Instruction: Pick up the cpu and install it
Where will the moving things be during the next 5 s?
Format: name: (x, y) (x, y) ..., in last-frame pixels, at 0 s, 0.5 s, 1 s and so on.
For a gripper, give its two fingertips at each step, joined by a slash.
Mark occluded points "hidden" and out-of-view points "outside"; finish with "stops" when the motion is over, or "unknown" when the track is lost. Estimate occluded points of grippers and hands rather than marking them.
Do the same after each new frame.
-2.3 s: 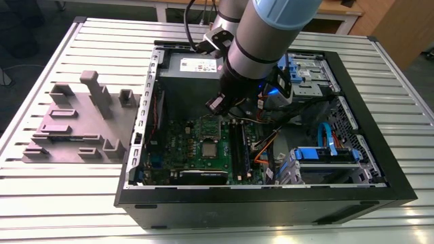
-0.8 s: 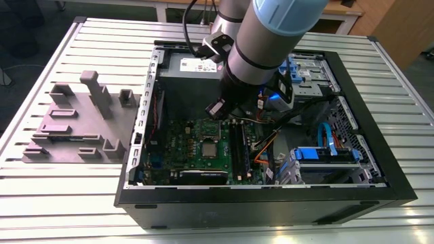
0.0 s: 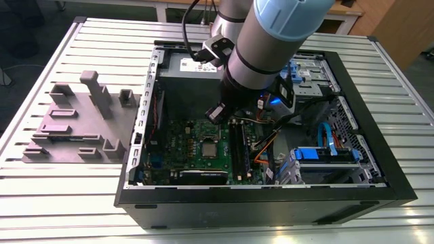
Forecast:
metal CPU socket load plate: (210, 132) (209, 134) (209, 139) (209, 146) (209, 150) stops
gripper: (224, 122)/(223, 122) (224, 124)/(223, 124) (224, 127)/(223, 127) (224, 129)/(224, 130) (223, 130)/(223, 130) (219, 130)/(219, 130) (219, 130)/(219, 130) (219, 130)/(219, 130) (219, 130)/(219, 130) (222, 130)/(222, 131) (226, 129)/(226, 129)

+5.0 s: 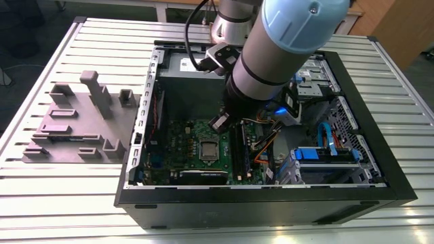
gripper: (226, 129)/(226, 129) (228, 127)/(227, 127) (229, 125)/(229, 125) (231, 123)/(231, 123) (232, 120)/(232, 120) (231, 119)/(231, 119) (229, 120)/(229, 120) (229, 121)/(229, 121) (229, 122)/(229, 122) stops

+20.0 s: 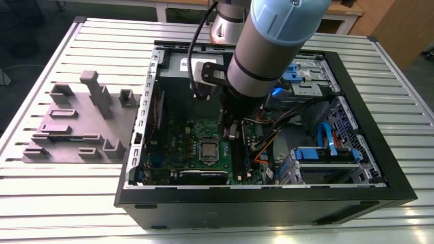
gripper: (224, 133)/(224, 133) (224, 135)/(224, 135) (224, 135)/(224, 136) (224, 135)/(224, 136) (224, 136)/(224, 136) (224, 137)/(224, 137) (223, 138)/(223, 138) (223, 140)/(223, 140) (223, 142)/(223, 142) (223, 144)/(223, 144) (223, 146)/(223, 146)

